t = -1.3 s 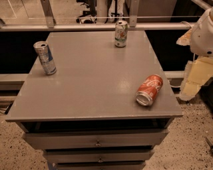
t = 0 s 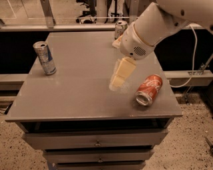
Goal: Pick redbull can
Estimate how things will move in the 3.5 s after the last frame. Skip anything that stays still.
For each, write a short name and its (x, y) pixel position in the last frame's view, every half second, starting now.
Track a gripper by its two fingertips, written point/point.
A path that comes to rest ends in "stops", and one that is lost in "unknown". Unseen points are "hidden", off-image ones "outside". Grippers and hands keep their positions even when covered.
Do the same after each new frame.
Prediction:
Red Bull can: (45, 58) (45, 58) (45, 58) (45, 58) (45, 58) (44, 58) (42, 58) (47, 54)
robot gripper: (112, 88)/(113, 45) (109, 89)/(110, 45) (94, 87)/(99, 45) (70, 82)/(77, 44) (47, 78)/(57, 43) (34, 75)/(44, 45) (28, 69)/(39, 50) (34, 63)/(42, 50)

